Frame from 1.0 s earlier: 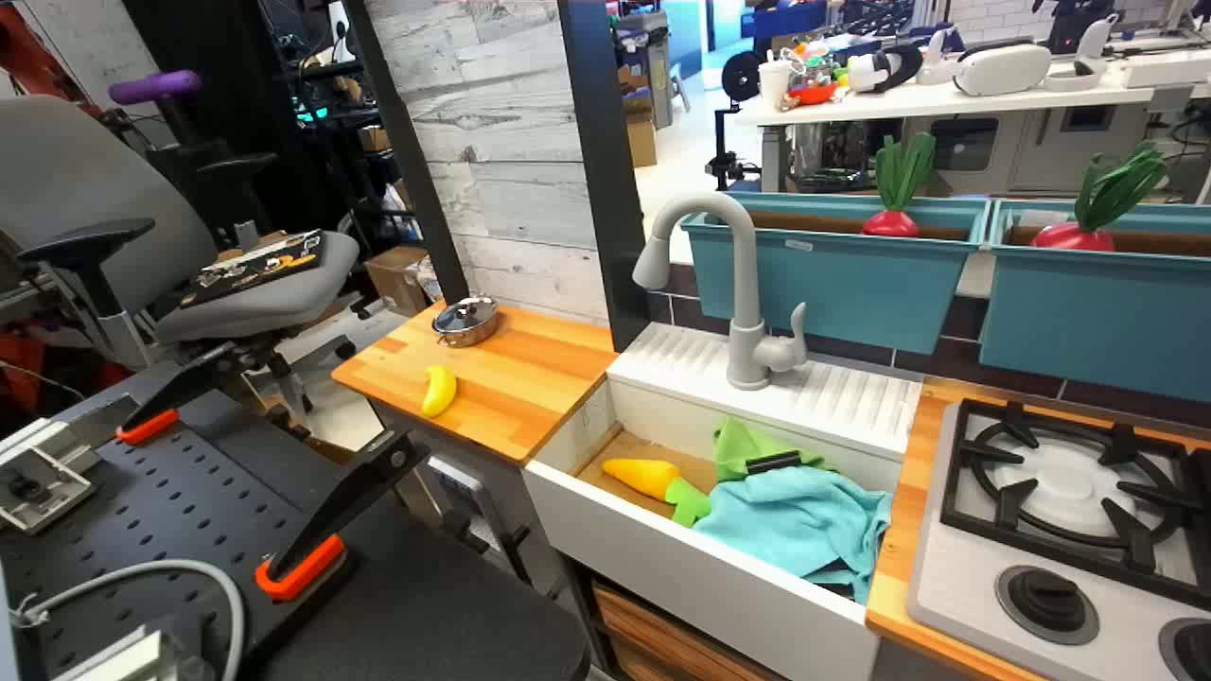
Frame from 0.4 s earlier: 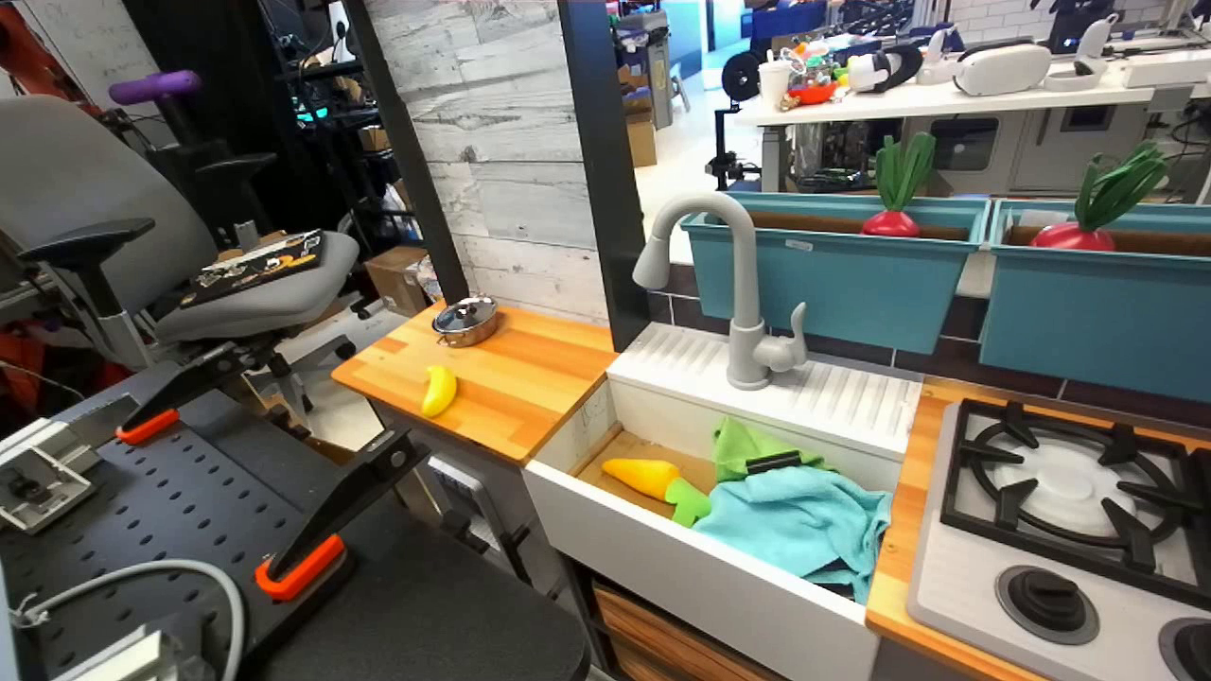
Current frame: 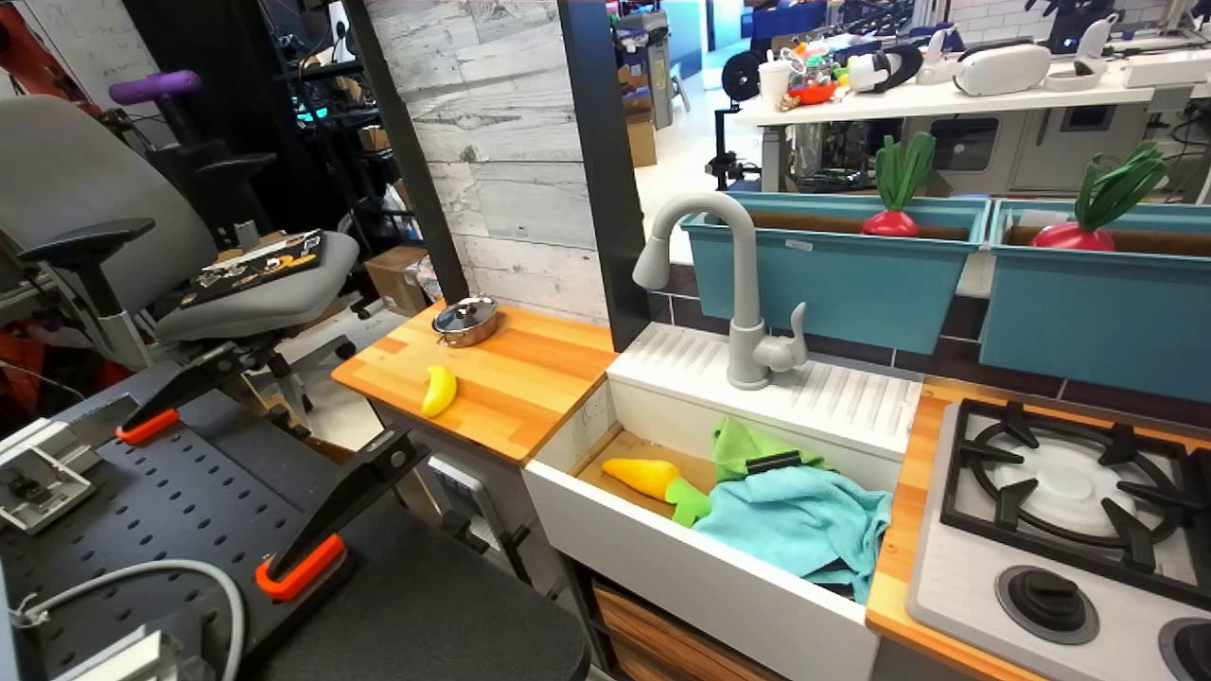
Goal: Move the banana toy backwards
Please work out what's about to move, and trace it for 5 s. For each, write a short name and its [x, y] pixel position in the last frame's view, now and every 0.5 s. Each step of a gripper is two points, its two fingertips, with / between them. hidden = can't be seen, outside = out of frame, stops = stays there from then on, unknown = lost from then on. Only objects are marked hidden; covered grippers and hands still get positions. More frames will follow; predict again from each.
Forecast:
yellow toy banana: [439, 392] [439, 392] [439, 392] [439, 392] [439, 392] [439, 392] [439, 392] [439, 392] [438, 391] [431, 381] [461, 336]
gripper: outside outside [164, 60]/[100, 91] [323, 181]/[241, 178] [389, 263]/[316, 250] [430, 319]/[364, 308] [449, 351]/[388, 343] [467, 375]/[411, 370] [463, 390]/[423, 388] [457, 381]/[440, 380] [475, 325]/[458, 323]

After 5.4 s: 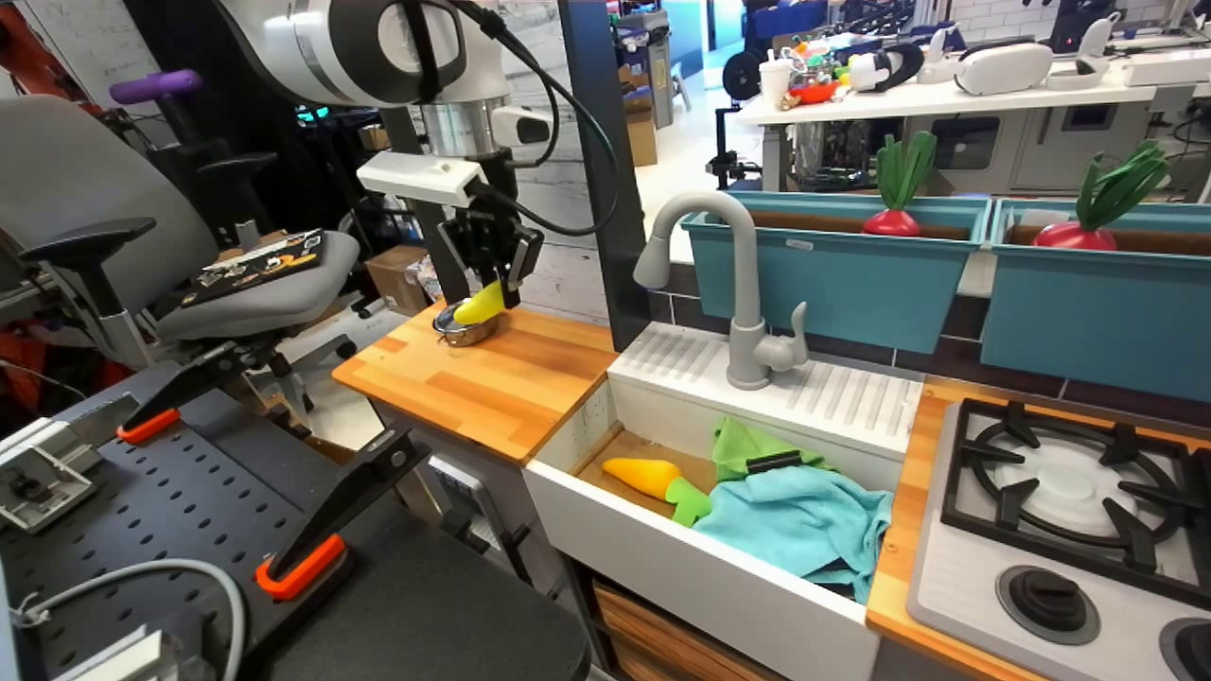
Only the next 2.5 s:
yellow toy banana: [484, 301] [501, 316] [517, 342] [527, 362] stops
gripper: [511, 307]/[495, 303] [531, 321]/[516, 315] [539, 350]/[526, 343] [550, 370]/[539, 364] [560, 374]/[531, 359] [519, 352]/[477, 335]

